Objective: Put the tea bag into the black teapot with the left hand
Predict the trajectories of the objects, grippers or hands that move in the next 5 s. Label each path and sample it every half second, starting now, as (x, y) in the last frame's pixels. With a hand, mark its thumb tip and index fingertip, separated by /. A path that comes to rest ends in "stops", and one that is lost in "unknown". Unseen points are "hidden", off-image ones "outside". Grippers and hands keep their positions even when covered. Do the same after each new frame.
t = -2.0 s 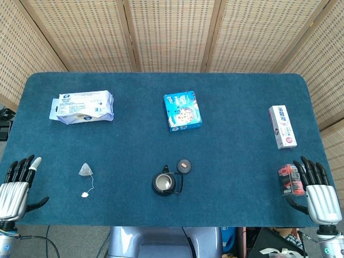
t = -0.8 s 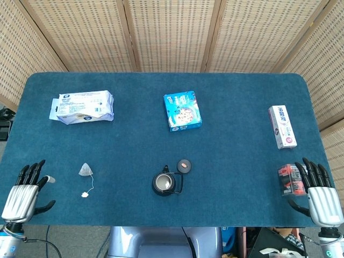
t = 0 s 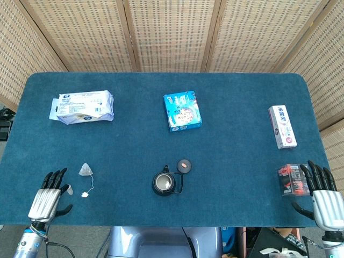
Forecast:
white tea bag with string and tag: (86, 173) (86, 173) (86, 173) (86, 173) (86, 173) (86, 173) (86, 173) (86, 171) (114, 176) (125, 181) (139, 176)
left robot hand: (71, 205)/(71, 194) (78, 200)/(77, 192) (83, 198)/(82, 193) (85, 197)/(84, 194) (84, 195)/(84, 194) (84, 194)/(84, 193) (83, 191)/(84, 190) (84, 180)/(84, 179) (98, 175)/(100, 174) (114, 172)/(115, 171) (132, 168)/(134, 167)
right robot hand: (292, 203)/(300, 165) (296, 204)/(306, 167) (298, 205)/(309, 168) (299, 205)/(310, 168) (300, 206)/(312, 169) (299, 206)/(311, 169) (299, 206)/(310, 169) (299, 207)/(311, 170) (297, 207)/(309, 170) (295, 207)/(305, 169) (294, 207)/(304, 169)

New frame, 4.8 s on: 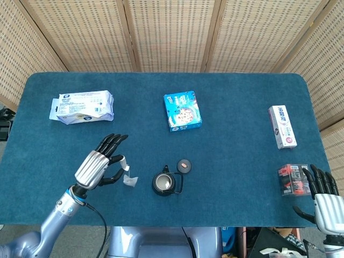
white tea bag with string and tag: (130, 181) (153, 169) (162, 175) (170, 180) (169, 180) (164, 179) stops
left robot hand: (124, 169)/(125, 168) (145, 167)/(147, 166) (153, 170)/(155, 169) (158, 172)/(159, 171) (147, 171)/(149, 169) (135, 173)/(136, 172) (127, 179)/(135, 166) (122, 184)/(135, 157) (123, 178)/(140, 158) (132, 180)/(150, 166) (142, 185)/(158, 175)

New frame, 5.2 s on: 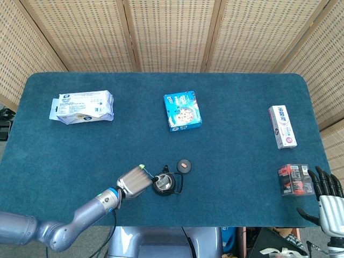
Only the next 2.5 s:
left robot hand: (146, 188)/(161, 179) (150, 189)/(163, 180) (145, 185)/(161, 173) (119, 183)/(136, 160) (73, 185)/(83, 155) (47, 191)/(54, 157)
right robot hand: (297, 208)/(308, 170) (299, 209)/(311, 171) (298, 208)/(310, 170) (295, 205)/(305, 167) (290, 202)/(298, 164) (287, 201)/(294, 163)

